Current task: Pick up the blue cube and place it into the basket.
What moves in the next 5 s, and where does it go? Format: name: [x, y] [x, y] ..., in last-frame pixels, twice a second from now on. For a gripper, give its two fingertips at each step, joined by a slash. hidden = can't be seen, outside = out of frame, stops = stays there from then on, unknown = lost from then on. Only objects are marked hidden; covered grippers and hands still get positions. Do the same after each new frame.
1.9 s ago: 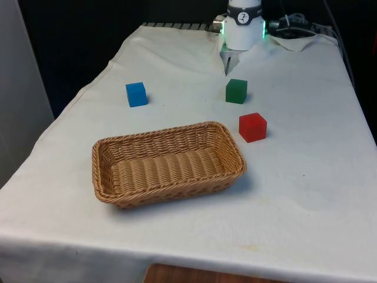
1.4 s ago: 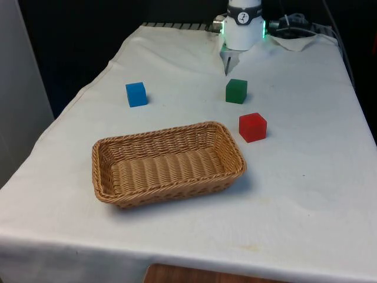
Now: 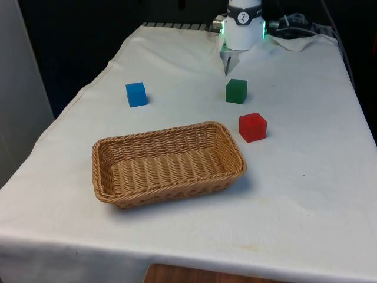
robot gripper: [140, 3]/[181, 9] [137, 8]/[177, 14] [134, 12]/[172, 18] [132, 15]/[167, 22] [129, 19]/[162, 26] [129, 27]/[160, 34] [130, 39]/[156, 46] [126, 40]/[150, 48] [126, 43]/[148, 52] [128, 48]/[146, 59] [130, 53]/[145, 66]

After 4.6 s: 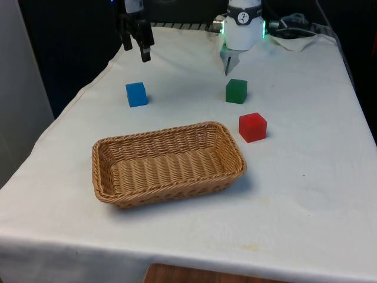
robot gripper: [128, 50]/[146, 61] [131, 54]/[145, 68] [128, 54]/[142, 68] [127, 54]/[138, 68] [127, 56]/[137, 71] [129, 60]/[137, 75] [134, 67]/[141, 82] [139, 75]/[146, 88] [140, 81]/[147, 94] [138, 86]/[146, 99] [135, 90]/[144, 104]

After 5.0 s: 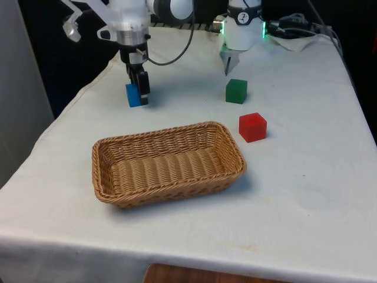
blue cube: [137, 94] [135, 95] [130, 85] [125, 72] [121, 64] [119, 59] [116, 54] [117, 54] [118, 54] [119, 58] [119, 64]
robot gripper: [135, 90]/[144, 104] [134, 93]/[143, 105] [127, 84]/[138, 95] [121, 71]/[134, 82] [117, 64]/[132, 74] [113, 59]/[130, 69] [110, 55]/[128, 64] [110, 55]/[129, 63] [110, 55]/[131, 63] [110, 60]/[132, 67] [109, 65]/[132, 73]

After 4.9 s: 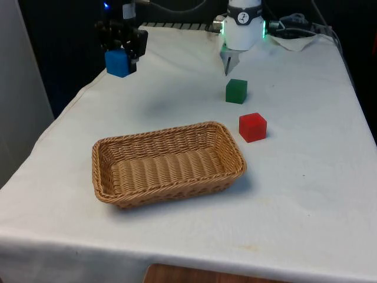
blue cube: [120, 62] [117, 68] [115, 73] [114, 78] [115, 84] [123, 93] [128, 102] [135, 111] [142, 120] [151, 130] [164, 144]
robot gripper: [110, 64]/[133, 72] [105, 70]/[130, 77] [103, 75]/[129, 82] [101, 81]/[128, 88] [103, 87]/[130, 93] [109, 98]/[137, 103] [113, 107]/[143, 111] [120, 117]/[150, 119] [128, 128]/[157, 128] [136, 138]/[166, 137] [150, 152]/[179, 150]

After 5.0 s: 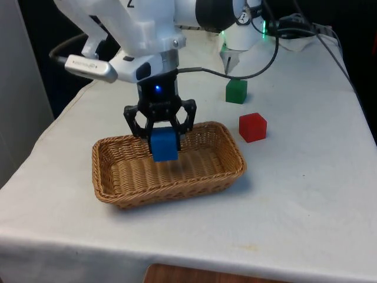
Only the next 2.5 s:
blue cube: [164, 144] [169, 153] [173, 163] stops
robot gripper: [150, 152]/[179, 150] [150, 158]/[186, 154] [151, 164]/[194, 158] [150, 152]/[195, 144] [148, 135]/[195, 127] [147, 122]/[195, 113]

